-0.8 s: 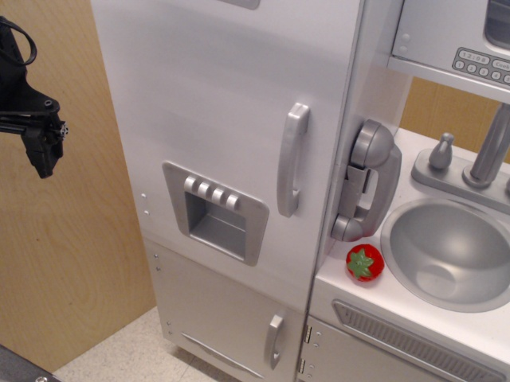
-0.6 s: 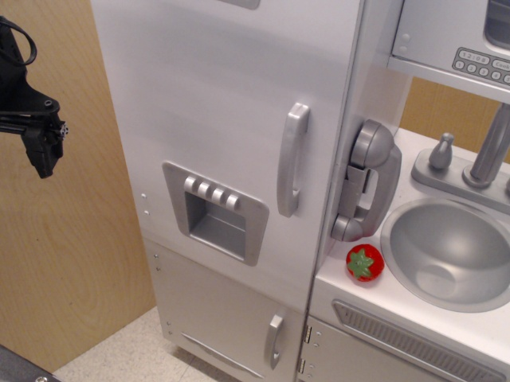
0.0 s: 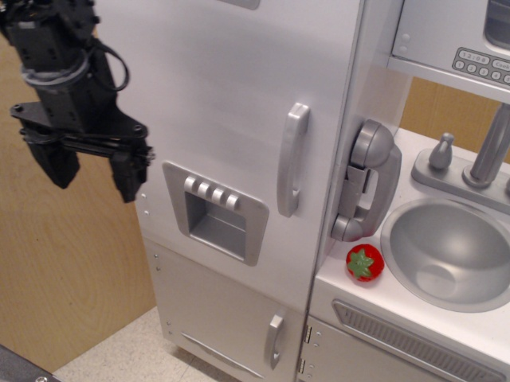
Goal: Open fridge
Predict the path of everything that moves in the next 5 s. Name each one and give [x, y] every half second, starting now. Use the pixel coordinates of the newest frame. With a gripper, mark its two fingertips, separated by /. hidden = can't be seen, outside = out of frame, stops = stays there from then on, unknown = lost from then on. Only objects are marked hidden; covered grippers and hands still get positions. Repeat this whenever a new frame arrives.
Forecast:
silver toy fridge door with ice dispenser: [229, 134] [229, 134] [229, 134] [229, 134] [229, 134] [216, 141] [178, 151] [174, 151] [173, 151] [173, 151] [136, 160]
black robot gripper: [63, 188]/[128, 201] [157, 165]/[222, 180] [223, 151]/[282, 166] [246, 150]/[290, 163] [269, 150]/[299, 161] [242, 173]/[265, 182] [150, 208]/[182, 224] [165, 256]/[226, 294] [238, 251]/[307, 286] [269, 220]/[336, 248] [196, 236]/[261, 268]

